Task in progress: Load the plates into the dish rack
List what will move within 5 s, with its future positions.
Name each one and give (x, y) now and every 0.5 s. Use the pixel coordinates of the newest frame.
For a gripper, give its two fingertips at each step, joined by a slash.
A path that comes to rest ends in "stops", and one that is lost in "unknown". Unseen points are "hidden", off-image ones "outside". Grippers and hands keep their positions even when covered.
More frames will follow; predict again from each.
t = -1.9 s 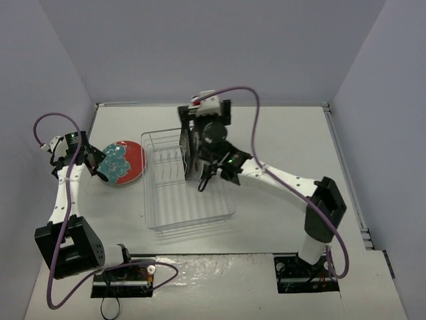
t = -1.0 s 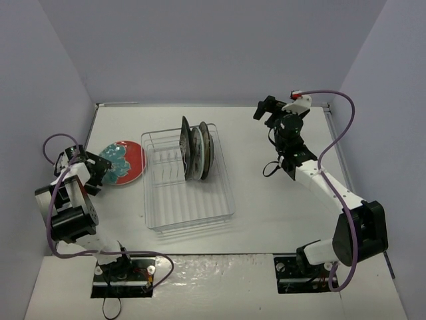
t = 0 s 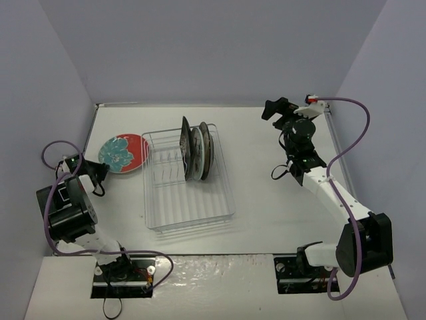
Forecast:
red and teal plate: (124, 154) (120, 151) (114, 142) (114, 119) (128, 111) (156, 113) (163, 111) (164, 111) (163, 113) (165, 114) (172, 108)
robot's left gripper: (107, 168)/(107, 166) (101, 158)/(102, 157) (91, 142)/(91, 140) (90, 121)/(92, 120) (104, 113)/(105, 112) (130, 110)/(130, 109) (136, 107)/(137, 106) (139, 107)/(145, 106) (150, 105)/(156, 106) (151, 104)/(158, 106) (141, 111)/(161, 114)
robot's right gripper: (268, 101)/(290, 109) (262, 108)/(285, 114) (257, 109)/(280, 114) (248, 110)/(270, 112) (212, 104)/(227, 99) (176, 120)/(187, 113) (178, 117)/(183, 114) (181, 115)/(183, 115) (181, 118)/(181, 118) (183, 117)/(183, 116) (190, 113)/(191, 112)

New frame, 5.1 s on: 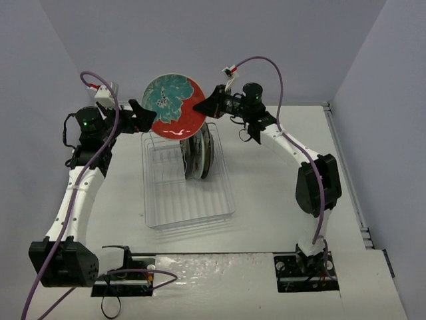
red and teal plate: (174, 107) (173, 112) (161, 133) (165, 140) (170, 142) (166, 144) (163, 140) (164, 147) (169, 154) stops
robot's left gripper: (133, 112)/(155, 113) (85, 142)/(106, 126) (78, 164)/(98, 144) (77, 168)/(97, 148) (79, 171)/(99, 151) (79, 171)/(98, 151) (79, 170)/(99, 150) (79, 171)/(98, 152) (80, 171)/(99, 152) (80, 171)/(99, 152) (84, 165)/(103, 147)
robot's right gripper: (194, 108)/(195, 108) (186, 116)/(189, 115) (169, 134)/(172, 132) (173, 139)/(175, 138) (175, 141)/(177, 141) (172, 143)/(174, 142) (168, 138)/(170, 137) (166, 142)/(168, 141) (162, 149)/(175, 145) (152, 130)/(181, 121) (250, 100)/(276, 106)

